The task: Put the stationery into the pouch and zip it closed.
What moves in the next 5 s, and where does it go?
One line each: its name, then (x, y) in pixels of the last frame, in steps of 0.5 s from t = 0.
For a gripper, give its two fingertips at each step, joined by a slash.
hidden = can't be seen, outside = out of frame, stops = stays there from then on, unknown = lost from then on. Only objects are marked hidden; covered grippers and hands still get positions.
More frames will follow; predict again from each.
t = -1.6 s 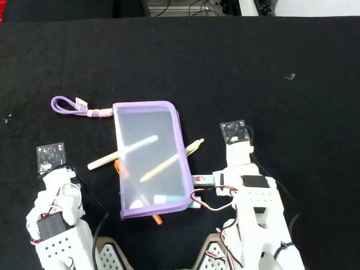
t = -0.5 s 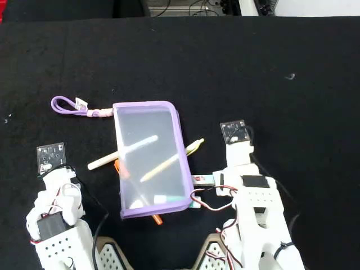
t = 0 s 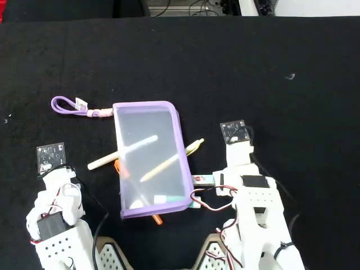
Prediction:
purple translucent zip pouch: (152, 158) (152, 158) (152, 158) (152, 158) (152, 158) (152, 158) (152, 158) (152, 158) (152, 158) (152, 158) (158, 165)
right gripper: (234, 162)/(238, 161) (234, 162)/(238, 161) (234, 162)/(238, 161) (234, 162)/(238, 161) (234, 162)/(238, 161) (234, 158)/(239, 157) (237, 138)/(242, 137) (201, 111)/(208, 109) (145, 101)/(156, 95) (117, 105)/(130, 96) (124, 112)/(137, 102)

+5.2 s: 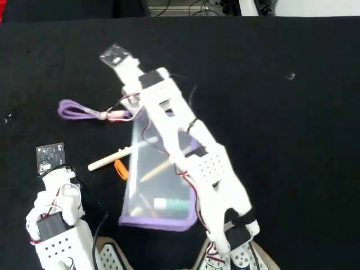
purple translucent zip pouch: (161, 170) (167, 174) (170, 176) (168, 173) (167, 166) (156, 121) (149, 70) (194, 71) (218, 71) (235, 66) (241, 68)
white pen: (123, 153) (123, 153) (123, 152) (123, 151) (123, 151) (121, 149) (116, 143) stops
right gripper: (132, 114)/(144, 105) (131, 120)/(140, 113) (132, 124)/(137, 120) (136, 119)/(140, 116) (135, 98)/(139, 94) (124, 49)/(129, 45) (133, 18)/(138, 15) (191, 26)/(197, 24) (256, 11)/(262, 11) (247, 6)/(252, 6) (220, 10)/(226, 9)

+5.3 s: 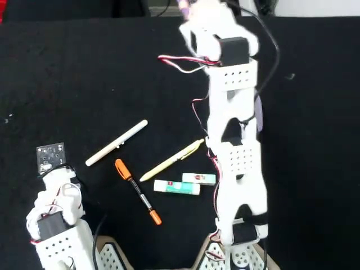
purple translucent zip pouch: (235, 76) (250, 76) (229, 71) (200, 66) (141, 63) (110, 67) (130, 61) (199, 50) (248, 61) (223, 62) (177, 82)
right gripper: (190, 20)/(196, 18) (230, 25)/(235, 25) (202, 21)/(208, 20) (158, 15)/(164, 12) (121, 1)/(127, 0) (81, 1)/(86, 0) (114, 6)/(120, 4) (199, 1)/(204, 0) (241, 1)/(247, 1) (197, 10)/(203, 9) (121, 54)/(127, 50)

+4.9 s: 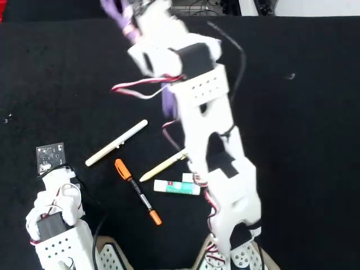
purple translucent zip pouch: (183, 76) (161, 99) (152, 116) (163, 124) (174, 122) (174, 119) (176, 121) (179, 116) (179, 115) (182, 107) (182, 108)
left gripper: (60, 183)/(64, 182) (60, 183)/(64, 182) (60, 183)/(64, 182) (60, 183)/(64, 182) (60, 183)/(64, 182) (60, 183)/(64, 182) (65, 182)/(70, 181) (93, 177)/(100, 179) (109, 167)/(131, 175) (106, 154)/(143, 171) (99, 147)/(136, 153)
right gripper: (136, 40)/(141, 37) (92, 95)/(97, 91) (91, 130)/(96, 125) (106, 151)/(110, 147) (129, 134)/(134, 129) (130, 125)/(135, 119) (129, 132)/(135, 126) (134, 126)/(141, 120) (135, 128)/(141, 122) (138, 127)/(143, 121) (134, 130)/(140, 124)

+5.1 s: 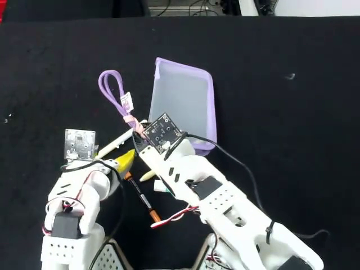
left gripper: (98, 146)/(134, 150) (114, 138)/(145, 151) (115, 136)/(146, 150) (115, 138)/(147, 150) (115, 138)/(148, 151) (115, 138)/(148, 151) (115, 138)/(148, 151) (114, 137)/(147, 150) (113, 136)/(145, 150) (113, 134)/(143, 149) (116, 131)/(145, 148)
right gripper: (133, 131)/(139, 125) (133, 130)/(138, 125) (132, 129)/(138, 124) (137, 122)/(142, 116) (137, 123)/(143, 118) (128, 130)/(134, 124) (127, 132)/(133, 126) (129, 133)/(135, 127) (132, 133)/(138, 127) (134, 133)/(140, 128) (137, 134)/(143, 128)

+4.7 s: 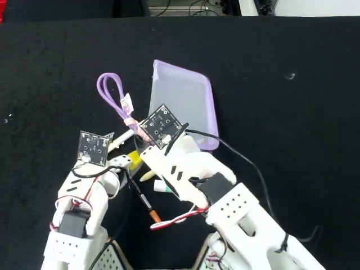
purple translucent zip pouch: (182, 107) (183, 107) (186, 107) (186, 106) (186, 105) (185, 103) (178, 96) (188, 98) (196, 94) stops
left gripper: (114, 132)/(143, 148) (116, 130)/(146, 148) (121, 138)/(154, 152) (128, 138)/(158, 152) (131, 135)/(158, 149) (127, 130)/(151, 143) (132, 130)/(141, 134) (126, 129)/(130, 129) (128, 129)/(143, 137) (140, 129)/(166, 139) (146, 120)/(170, 131)
right gripper: (134, 133)/(140, 128) (139, 134)/(145, 129) (142, 129)/(148, 124) (142, 129)/(148, 124) (142, 129)/(148, 124) (143, 130)/(148, 125) (145, 130)/(150, 125) (164, 117)/(172, 113) (170, 111)/(182, 107) stops

